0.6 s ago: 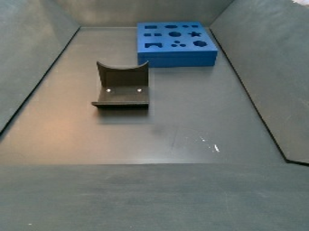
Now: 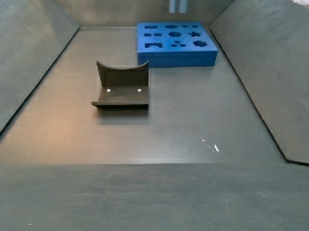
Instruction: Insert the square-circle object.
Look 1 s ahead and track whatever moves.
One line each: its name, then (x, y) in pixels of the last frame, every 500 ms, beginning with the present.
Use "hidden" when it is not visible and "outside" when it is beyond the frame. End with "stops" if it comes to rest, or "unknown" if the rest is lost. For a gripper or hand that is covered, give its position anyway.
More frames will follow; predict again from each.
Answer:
light blue two-pronged peg: (178, 1) (189, 5) (193, 7)

